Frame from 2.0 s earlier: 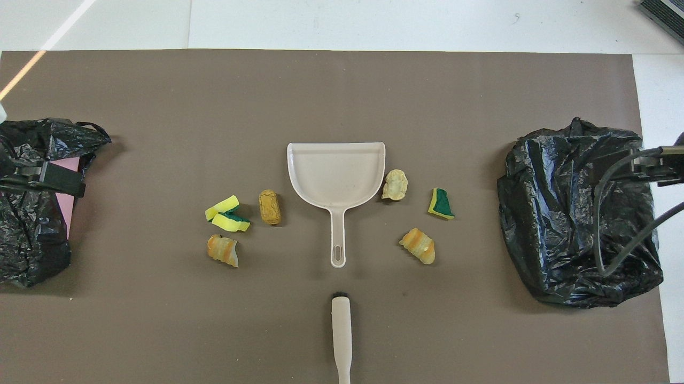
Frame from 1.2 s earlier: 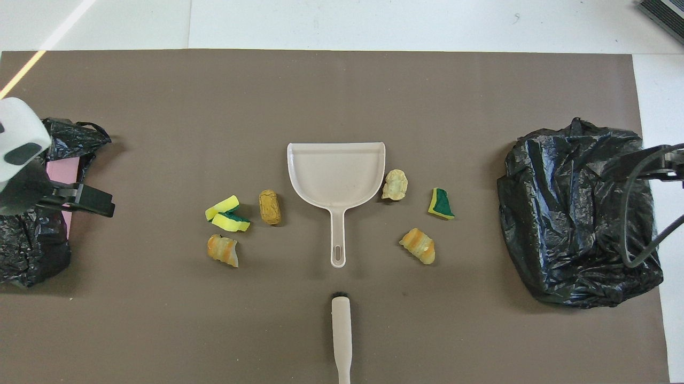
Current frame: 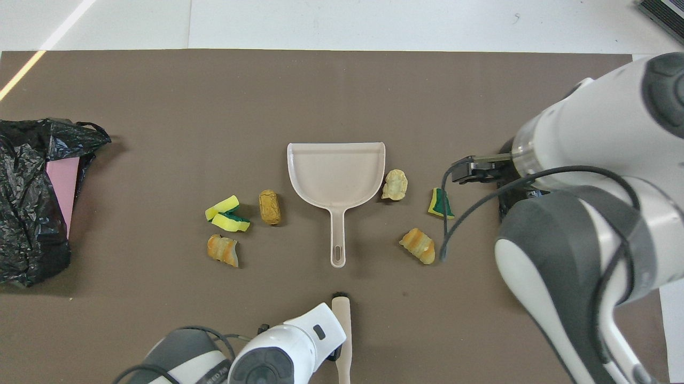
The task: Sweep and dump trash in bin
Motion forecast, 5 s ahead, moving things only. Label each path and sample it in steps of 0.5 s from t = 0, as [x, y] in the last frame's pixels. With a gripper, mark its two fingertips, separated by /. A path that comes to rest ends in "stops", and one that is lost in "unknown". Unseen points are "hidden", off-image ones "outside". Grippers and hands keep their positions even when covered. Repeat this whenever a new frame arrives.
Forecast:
beige dustpan: [337, 183] [337, 183] [337, 183] [337, 183] [337, 183] [335, 178] [332, 171] [331, 175] [341, 198] [336, 216] [335, 223]
beige hand brush: [342, 354] [342, 354] [342, 354] [339, 354] [319, 349] [279, 322] [240, 292] [189, 264] [193, 272] [228, 265] [260, 251]
yellow-green sponge piece: [222, 207] [222, 207] [222, 207] [222, 207] [222, 207] [222, 207] [222, 207] [222, 207] [224, 206] [248, 198] [276, 183]
yellow-green sponge piece: [231, 222] [231, 222] [231, 222] [231, 222] [231, 222] [231, 222] [231, 222] [231, 222] [232, 222] [251, 217] [279, 216]
brown nugget: [269, 207] [269, 207] [269, 207] [269, 207] [269, 207] [269, 207] [269, 207] [269, 207] [270, 207] [274, 205] [297, 203]
striped croissant piece: [222, 251] [222, 251] [222, 251] [222, 251] [222, 251] [222, 251] [222, 251] [222, 251] [224, 251] [252, 248] [291, 245]
robot's left gripper: [324, 336]/[281, 327] outside/[321, 380] outside/[322, 383] [355, 382]/[334, 379] [327, 368]/[315, 367] [290, 342]/[279, 344] [255, 304]/[243, 308] [201, 276]/[190, 280] [205, 284]/[194, 288] [237, 281]/[227, 283] [288, 268]/[278, 268]
robot's right gripper: [518, 175]/[464, 177] [418, 189]/[371, 189] [368, 210]/[326, 210] [365, 221]/[326, 221] [360, 226]/[330, 227] [350, 227]/[336, 227] [354, 217]/[341, 221] [387, 194]/[379, 205] [395, 195]/[393, 208] [386, 210]/[386, 223] [385, 212]/[385, 225]

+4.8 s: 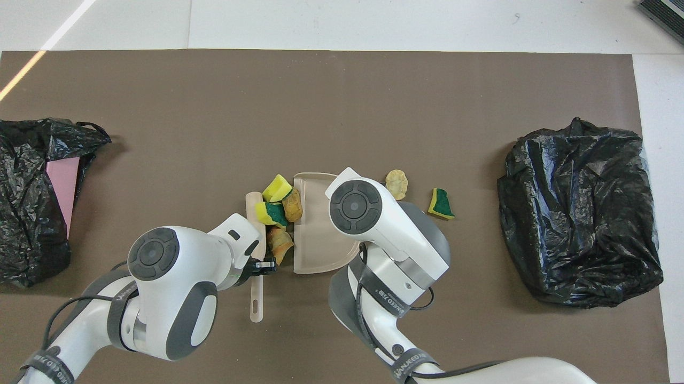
beige hand brush: [255, 255] [270, 241] [255, 212] [216, 187] [198, 164] [208, 164] [219, 199] [268, 237] [242, 221] [259, 236] [283, 251]
yellow-green sponge piece: [277, 189] [275, 171] [263, 145] [249, 136] [245, 133] [251, 137] [270, 178] [309, 213] [295, 206] [298, 205] [316, 210]
yellow-green sponge piece: [270, 214] [296, 219] [310, 223] [310, 224] [310, 225] [311, 225] [313, 226] [327, 232] [328, 233] [335, 227] [346, 224]
brown nugget: [292, 204] [308, 201] [317, 199] [317, 200] [317, 201] [319, 202] [322, 201] [328, 195] [328, 194] [332, 192] [337, 191]
striped croissant piece: [280, 244] [314, 248] [335, 250] [335, 251] [335, 252] [335, 253] [335, 254] [338, 253] [338, 253] [345, 249] [349, 247]
robot's left gripper: [269, 267]/[259, 269] [304, 270]/[294, 270] [262, 224]/[251, 225] [222, 207]/[212, 206] [198, 180]/[187, 178] [207, 180]/[198, 176] [214, 219]/[206, 213] [268, 258]/[259, 252] [241, 237]/[231, 234] [260, 252]/[250, 251] [293, 267]/[283, 266]

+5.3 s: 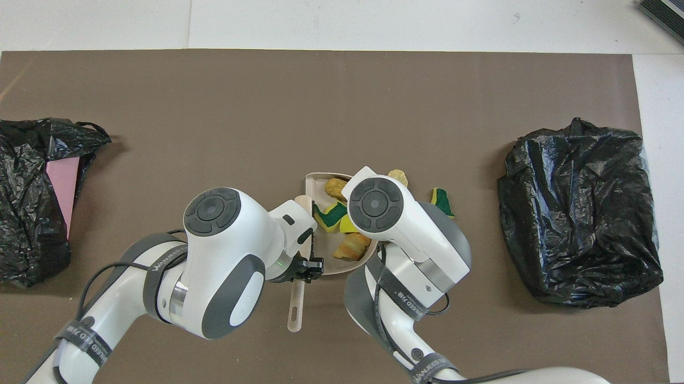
beige dustpan: [347, 223] [384, 208] [462, 194] [561, 200] [610, 199] [629, 205] [626, 217] [635, 213] [646, 209] [646, 202] [624, 185]
beige hand brush: [300, 261] [264, 229] [236, 225] [282, 283] [299, 303] [304, 310] stops
yellow-green sponge piece: [329, 214] [363, 200] [441, 185] [534, 190] [583, 189] [603, 197] [595, 218] [596, 221] [597, 224] [584, 234] [579, 236]
yellow-green sponge piece: [354, 222] [394, 204] [475, 189] [569, 195] [621, 190] [643, 194] [635, 210] [634, 212] [627, 216] [596, 212] hidden
brown nugget: [340, 190] [374, 171] [451, 154] [545, 160] [593, 158] [606, 167] [577, 194] [557, 202] [558, 189] [555, 183] [555, 182]
striped croissant piece: [352, 246] [390, 232] [470, 220] [563, 227] [614, 223] [632, 229] [604, 252] [576, 262] stops
robot's left gripper: [309, 276]/[297, 277] [274, 240]/[263, 243] [247, 239]/[236, 242] [292, 297]/[281, 298] [311, 324]/[300, 325] [320, 305]/[281, 311] [283, 252]/[241, 259] [226, 201]/[182, 206] [156, 171]/[107, 172] [109, 175]/[52, 173] [101, 179]/[45, 177]
robot's right gripper: [401, 213]/[401, 226] [439, 191]/[441, 205] [530, 175]/[533, 190] [629, 180]/[632, 196] outside outside outside outside outside outside outside

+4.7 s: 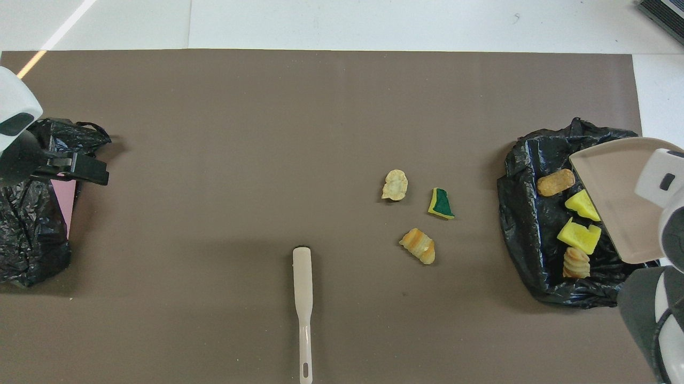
beige dustpan: [643, 198] [612, 177] [544, 134] [463, 114] [397, 110] [352, 117] [326, 135] [305, 154] [303, 162] stops
robot's left gripper: [102, 177]/[46, 175] [101, 179]/[45, 177] [101, 179]/[45, 177] [102, 180]/[46, 178] [104, 188]/[49, 186] [104, 193]/[49, 191] [107, 194]/[52, 191] [108, 194]/[53, 191] [114, 191]/[60, 189] [164, 177]/[115, 171] [242, 176]/[198, 170]
robot's right gripper: outside outside [628, 142]/[621, 160] [499, 167]/[484, 175] [411, 165]/[395, 166] [358, 168]/[344, 167] [317, 189]/[304, 188] [308, 202]/[295, 201] [315, 203]/[287, 202] [332, 240]/[287, 241] [339, 322]/[296, 328]

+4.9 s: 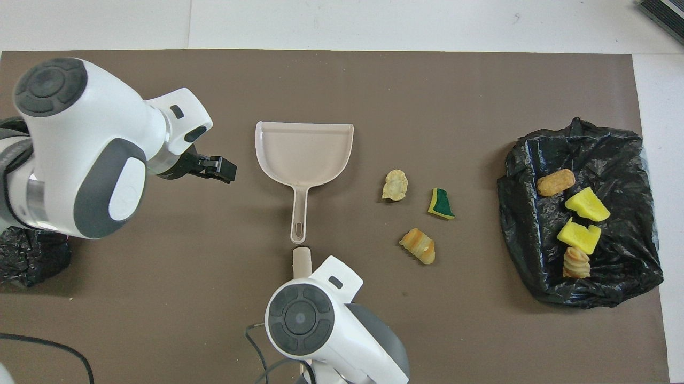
beige dustpan: [303, 162] [303, 162] [303, 162] [308, 162] [287, 143] [274, 137] [271, 150] [285, 176] [307, 203] [329, 220] [329, 224]
beige hand brush: [303, 310] [303, 310] [303, 310] [303, 310] [306, 312] [327, 312] [387, 303] [429, 290] [446, 283] [425, 286] [389, 288]
striped croissant piece: [418, 245] [418, 245] [418, 245] [418, 245] [418, 245] [418, 245] [418, 245] [418, 245] [418, 245] [411, 244] [378, 238]
robot's left gripper: [228, 176]/[183, 170] [286, 186]/[244, 179] [319, 213]/[281, 206] [306, 211]/[292, 209] [277, 194]/[263, 190] [233, 183]/[221, 175] [209, 174]/[204, 160] [223, 192]/[222, 178] [247, 224]/[244, 210] [276, 248]/[271, 235] [275, 245]/[272, 231]
robot's right gripper: [339, 312]/[295, 317] [333, 333]/[292, 338] [326, 341]/[288, 344] [320, 342]/[293, 344] [315, 345]/[304, 346] [328, 346]/[316, 347] [394, 338]/[381, 337] [442, 324]/[430, 321] [450, 316]/[438, 312] [428, 318]/[417, 315] [388, 320]/[377, 318]

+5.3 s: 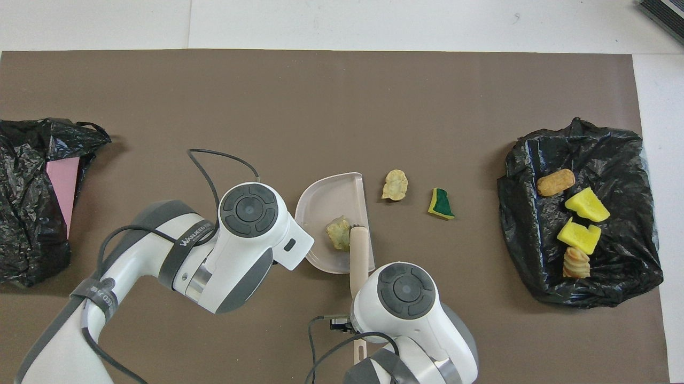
beige dustpan: [327, 224] [323, 216] [322, 210] [321, 213] [324, 217] [324, 219] [316, 213] [288, 192] [245, 167] [188, 161] [119, 167]
beige hand brush: [359, 289] [392, 275] [458, 234] [467, 227] [435, 233] [392, 246] [370, 261] [373, 292] [340, 336] [316, 346] [314, 341]
striped croissant piece: [340, 233] [337, 225] [337, 219] [336, 219] [338, 224] [335, 232] [321, 234] [290, 213] [247, 191] [190, 189] [122, 196]
pale yellow food piece: [395, 185] [395, 185] [395, 185] [395, 185] [385, 185] [360, 186] [329, 185] [297, 164] [256, 138] [204, 131] [138, 137]
green-topped sponge wedge: [440, 204] [440, 204] [440, 204] [440, 204] [412, 211] [371, 227] [341, 237] [310, 218] [270, 197] [215, 197] [147, 204]
robot's left gripper: [271, 239]/[270, 225] [266, 234]/[264, 220] [266, 235]/[262, 221] [269, 245]/[263, 232] [270, 246]/[265, 233] [271, 246]/[266, 232] [268, 235]/[265, 222] [228, 209]/[225, 195] [180, 187]/[178, 172] [113, 179]/[113, 163] [33, 185]/[34, 168]
robot's right gripper: [366, 327]/[354, 327] [403, 312]/[391, 313] [476, 260]/[464, 262] [488, 250]/[476, 251] [446, 259]/[435, 261] [394, 278]/[384, 281] [392, 292]/[380, 296] [391, 331]/[378, 333] [346, 378]/[334, 378] [323, 380]/[312, 381] [323, 377]/[312, 378]

